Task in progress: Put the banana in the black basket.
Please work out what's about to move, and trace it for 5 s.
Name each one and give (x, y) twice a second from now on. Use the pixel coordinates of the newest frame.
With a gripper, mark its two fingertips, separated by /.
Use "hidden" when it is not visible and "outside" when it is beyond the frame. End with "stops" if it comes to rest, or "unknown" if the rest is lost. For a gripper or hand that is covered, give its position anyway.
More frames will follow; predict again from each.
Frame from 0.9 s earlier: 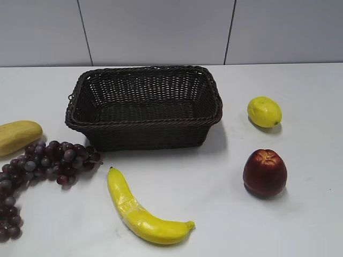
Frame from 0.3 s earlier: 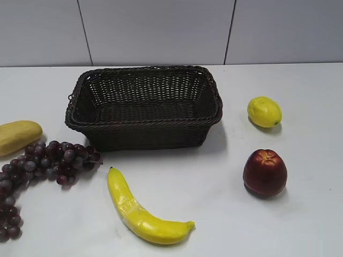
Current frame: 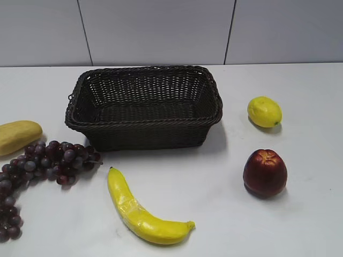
yellow banana: (142, 214) (142, 214) (142, 214) (142, 214) (142, 214) (140, 210) (128, 96) (129, 53) (131, 59) (132, 93) (135, 101)
robot's right gripper: outside (315, 162)/(342, 145) (172, 168)/(198, 143) (116, 214)/(143, 188) (115, 226)/(142, 202) (126, 228)/(140, 215) (114, 130)/(128, 115) (126, 36)/(130, 18) (131, 83)/(132, 68) (129, 99)/(138, 72) (180, 22)/(205, 2)

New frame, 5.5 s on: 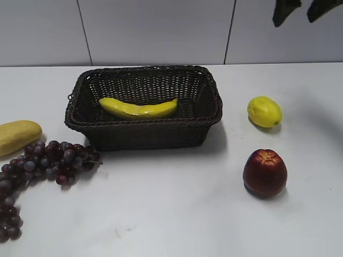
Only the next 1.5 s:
robot's right gripper: (275, 22)/(305, 19) (326, 40)/outside outside outside

